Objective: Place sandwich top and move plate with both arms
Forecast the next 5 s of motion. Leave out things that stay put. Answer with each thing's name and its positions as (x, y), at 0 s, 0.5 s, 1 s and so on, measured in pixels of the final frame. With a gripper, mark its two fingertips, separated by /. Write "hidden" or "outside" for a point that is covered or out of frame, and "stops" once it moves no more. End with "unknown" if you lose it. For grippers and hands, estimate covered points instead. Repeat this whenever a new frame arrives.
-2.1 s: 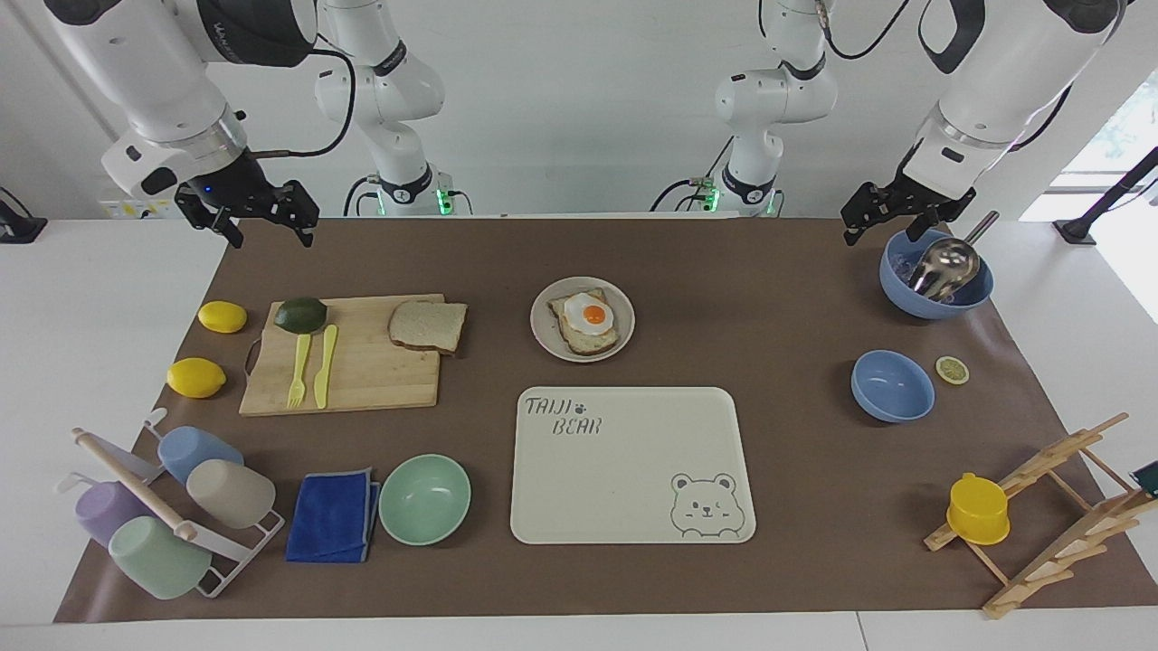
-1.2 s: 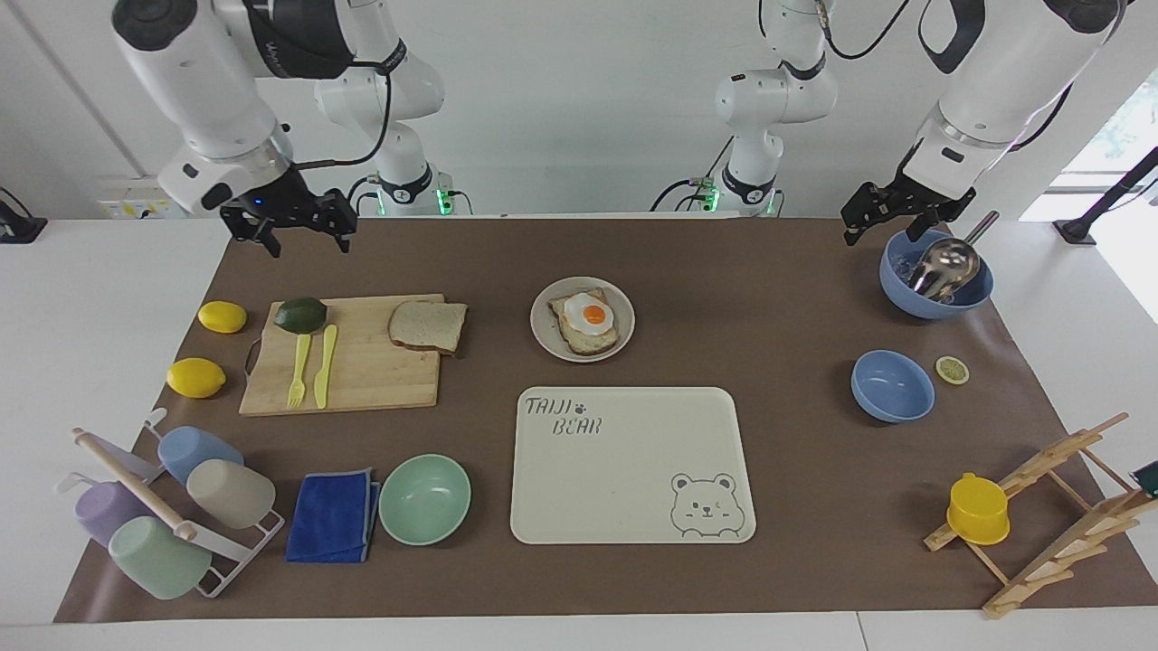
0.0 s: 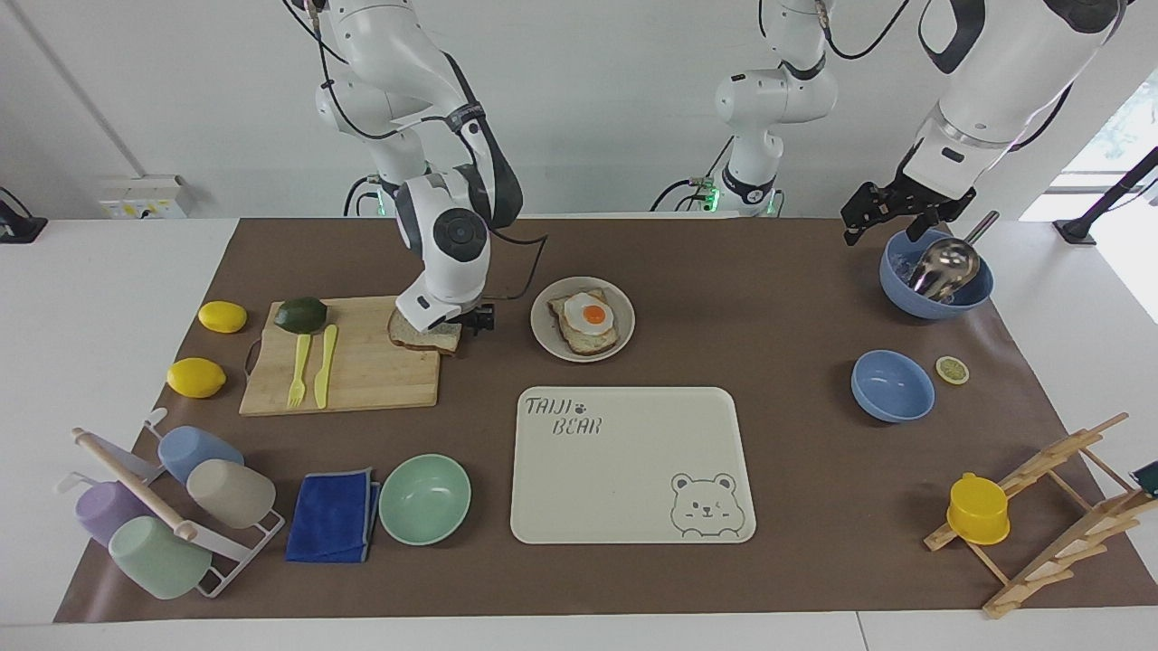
plain bread slice: (425, 327) (425, 327) (425, 327) (436, 323) (506, 302) (576, 306) (584, 312) stops
robot's left gripper: (854, 240)/(912, 235) (854, 240)/(912, 235) (854, 240)/(912, 235) (854, 240)/(912, 235) (854, 240)/(912, 235) (854, 240)/(912, 235) (854, 240)/(912, 235) (852, 240)/(910, 236) (835, 248)/(893, 245) (732, 278)/(785, 280) (650, 306)/(693, 306)
robot's right gripper: (424, 326)/(472, 331) (424, 326)/(470, 330) (428, 328)/(462, 331) (452, 319)/(459, 320) (527, 284)/(533, 284) (600, 292)/(605, 292) (609, 300)/(616, 300) (583, 294)/(628, 294) (429, 276)/(489, 281) (324, 233)/(388, 240) (280, 236)/(346, 238)

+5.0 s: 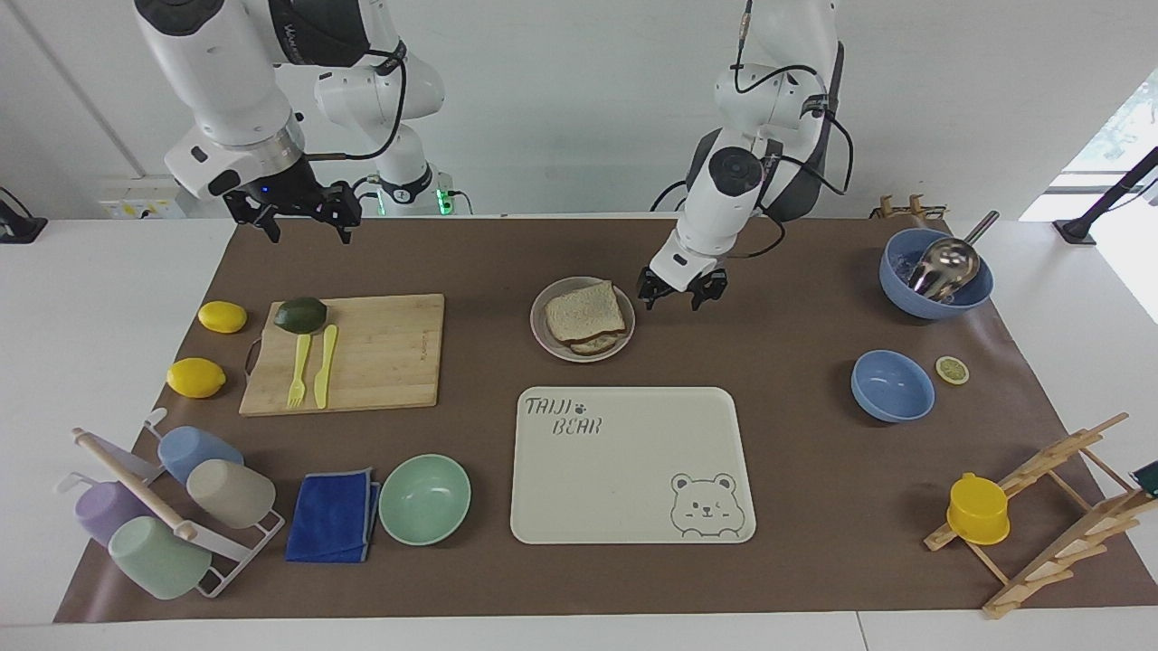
plain bread slice: (584, 313) (584, 313) (584, 313) (584, 313) (581, 313) (578, 312) (595, 329) (612, 385) (615, 442) (609, 445) (606, 447)
round beige plate: (583, 318) (583, 318) (583, 318) (583, 318) (581, 316) (582, 315) (601, 329) (618, 384) (622, 442) stops
toast with fried egg: (584, 320) (584, 320) (584, 320) (584, 320) (582, 319) (582, 319) (601, 337) (616, 394) (619, 450) stops
robot's left gripper: (649, 306)/(691, 306) (623, 310)/(658, 311) (623, 312)/(652, 311) (618, 307)/(641, 307) (620, 305)/(630, 305) (624, 306)/(626, 306) (654, 315)/(656, 315) (671, 376)/(673, 376) (679, 431)/(681, 431) (673, 433)/(677, 433) (684, 426)/(722, 428)
robot's right gripper: (278, 237)/(343, 238) (264, 236)/(329, 237) (259, 236)/(324, 237) (250, 235)/(315, 238) (241, 236)/(305, 239) (233, 236)/(297, 240) (243, 238)/(306, 240) stops

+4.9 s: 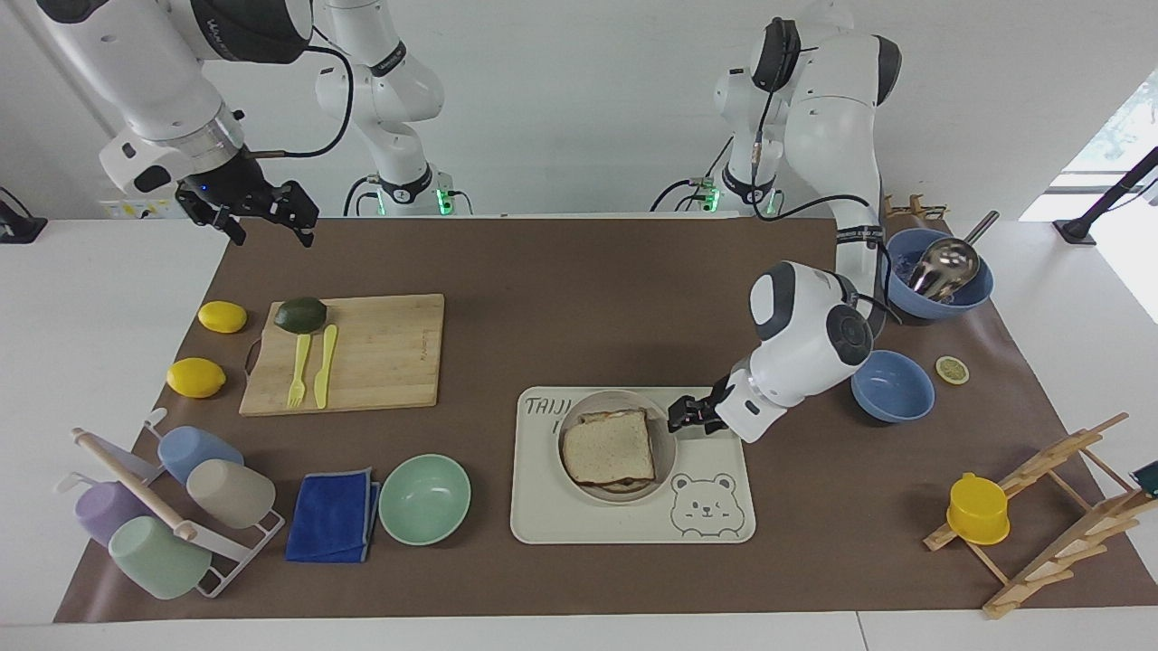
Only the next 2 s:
robot's left gripper: (674, 428)/(706, 429) (755, 399)/(800, 400) (832, 314)/(889, 312) (850, 231)/(909, 227) (838, 240)/(894, 235)

